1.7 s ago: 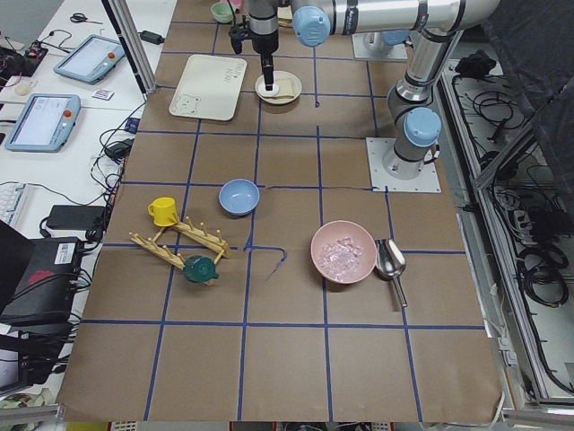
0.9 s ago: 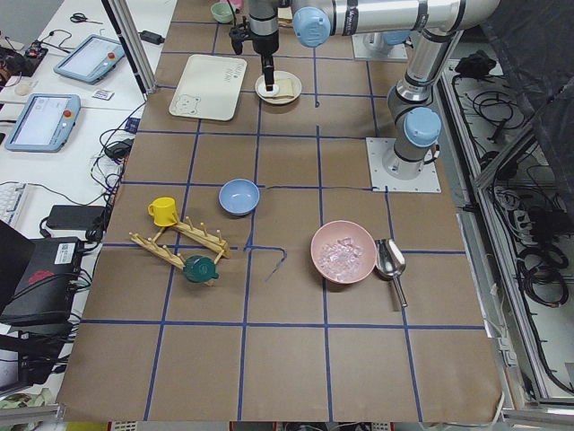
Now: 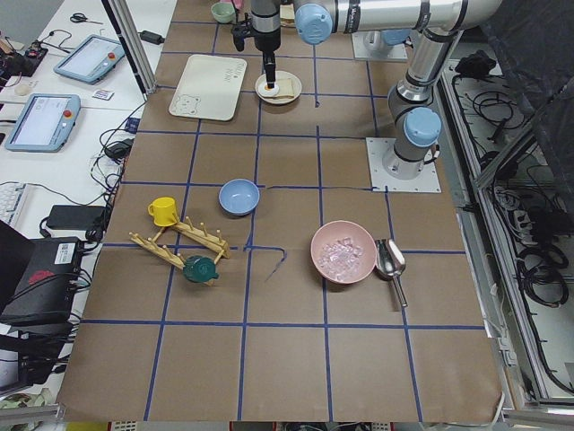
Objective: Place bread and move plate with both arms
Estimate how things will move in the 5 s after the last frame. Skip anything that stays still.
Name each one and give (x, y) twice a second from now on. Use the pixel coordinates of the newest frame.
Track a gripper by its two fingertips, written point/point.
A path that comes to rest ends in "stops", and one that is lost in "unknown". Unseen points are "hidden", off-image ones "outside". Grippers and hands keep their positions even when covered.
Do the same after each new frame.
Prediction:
robot's right gripper: outside outside outside outside (275, 13)/outside (277, 21)/(279, 9) (280, 21)/(281, 10) (283, 22)/(284, 14) (284, 21)/(285, 19) (285, 19)/(285, 18) (284, 15)/(284, 13)

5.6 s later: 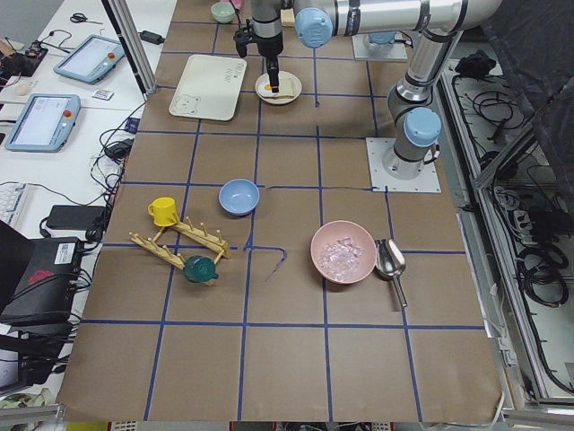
bread slice with brown crust: (285, 9) (284, 32) (283, 56) (282, 70) (282, 80) (281, 81) (281, 82) (281, 83) hidden hidden hidden
robot's left gripper: (276, 93)/(273, 75) (277, 94)/(274, 76) (279, 96)/(276, 77) (279, 97)/(276, 78) (278, 97)/(276, 78) (278, 97)/(276, 78) (273, 100)/(271, 81) (269, 101)/(268, 83) (270, 103)/(270, 85) (274, 108)/(274, 92) (276, 111)/(276, 99)
robot's right gripper: (280, 3)/(280, 2) (268, 13)/(268, 11) (277, 55)/(277, 54) (281, 77)/(281, 76) (280, 80)/(280, 79) (271, 77)/(271, 67) (261, 32)/(260, 18) outside outside outside outside

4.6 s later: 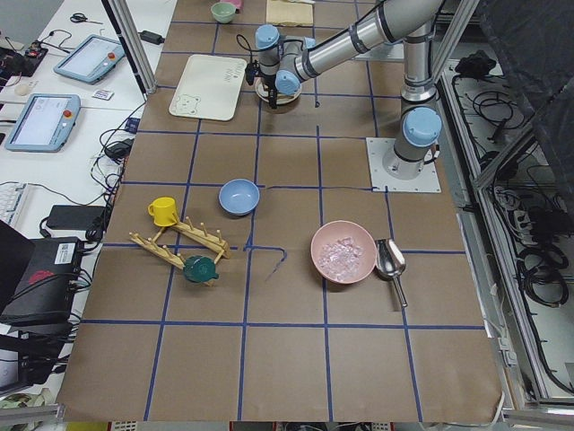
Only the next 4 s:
cream round plate: (278, 87) (275, 84) (272, 82) (262, 75) (244, 64) (228, 69) (216, 78) (212, 82) (212, 82)
robot's left gripper: (274, 109)/(274, 94) (276, 112)/(276, 101) (273, 105)/(273, 104) (262, 91)/(262, 90) (242, 83)/(242, 82) (216, 85)/(216, 85) (209, 97)/(209, 96) (206, 100)/(206, 85) (215, 97)/(214, 78)

